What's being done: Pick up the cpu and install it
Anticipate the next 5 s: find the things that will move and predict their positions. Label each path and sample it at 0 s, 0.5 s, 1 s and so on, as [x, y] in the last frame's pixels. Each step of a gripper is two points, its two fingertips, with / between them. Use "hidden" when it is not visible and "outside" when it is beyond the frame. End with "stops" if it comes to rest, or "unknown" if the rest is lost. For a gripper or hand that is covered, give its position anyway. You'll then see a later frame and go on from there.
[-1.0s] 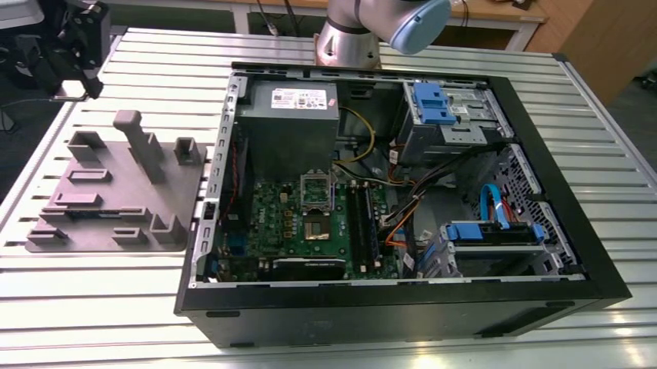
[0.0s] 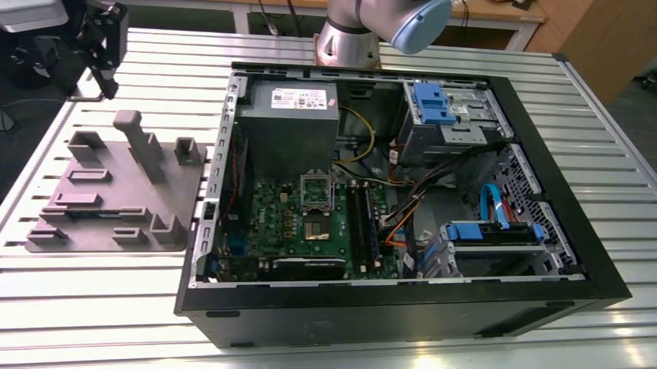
square CPU chip: [85, 98] [86, 98] [87, 98] [89, 98] [93, 98] [95, 99] [97, 99] [99, 99] [108, 99] [115, 99] [117, 99]
gripper: [113, 103]/[78, 102] [114, 103]/[79, 102] [115, 103]/[80, 102] [116, 103]/[82, 102] [119, 103]/[85, 102] [122, 103]/[87, 102] [124, 103]/[90, 102] [126, 103]/[92, 102] [128, 103]/[94, 102] [141, 103]/[107, 102] [143, 103]/[109, 102]

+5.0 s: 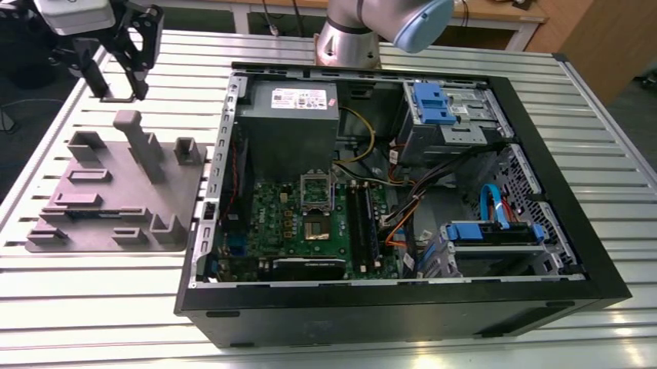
square CPU chip: [117, 99] [119, 99] [121, 99] [122, 99] [124, 99] [126, 99] [128, 100] [130, 100] [132, 100] stops
gripper: [143, 103]/[109, 102] [145, 103]/[111, 102] [146, 103]/[112, 102] [148, 103]/[114, 102] [150, 103]/[116, 102] [151, 103]/[117, 102] [153, 103]/[119, 102] [155, 103]/[121, 102] [157, 103]/[123, 102] stops

